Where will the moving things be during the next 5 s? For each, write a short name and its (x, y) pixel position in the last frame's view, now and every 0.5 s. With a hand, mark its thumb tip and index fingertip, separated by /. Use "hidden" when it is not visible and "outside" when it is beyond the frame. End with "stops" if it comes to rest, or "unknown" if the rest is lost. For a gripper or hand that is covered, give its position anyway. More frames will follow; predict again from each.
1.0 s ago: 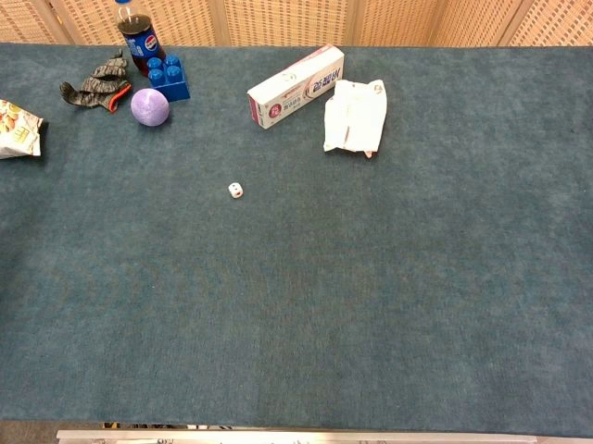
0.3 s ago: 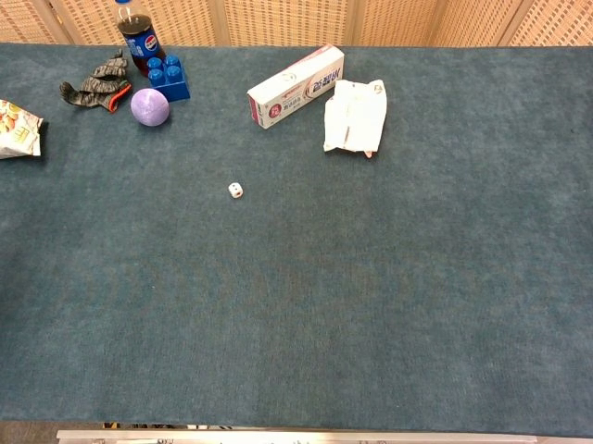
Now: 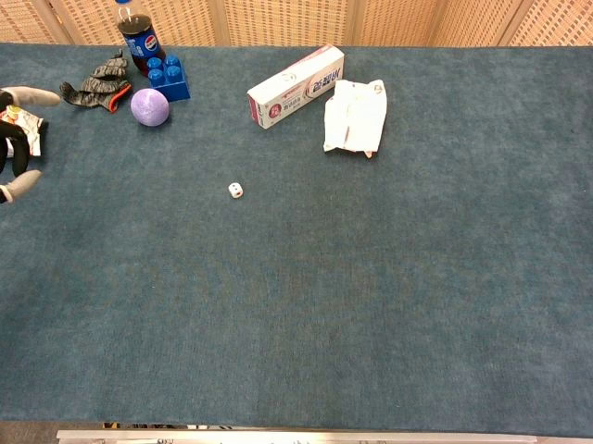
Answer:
small white die: (235, 191) (235, 191) (235, 191) (235, 191) (235, 191) (242, 189) (247, 186) (247, 185) (248, 185) (253, 182) (258, 179)
five-fingered robot hand: (39, 173)/(58, 99) (113, 177)/(159, 164) (155, 191)/(196, 179) (179, 199)/(214, 191) (188, 198)/(221, 191) (201, 195)/(234, 189) (206, 191)/(239, 184) (205, 194)/(238, 186) (212, 199)/(244, 193) (216, 190)/(248, 183) (206, 172)/(234, 149)

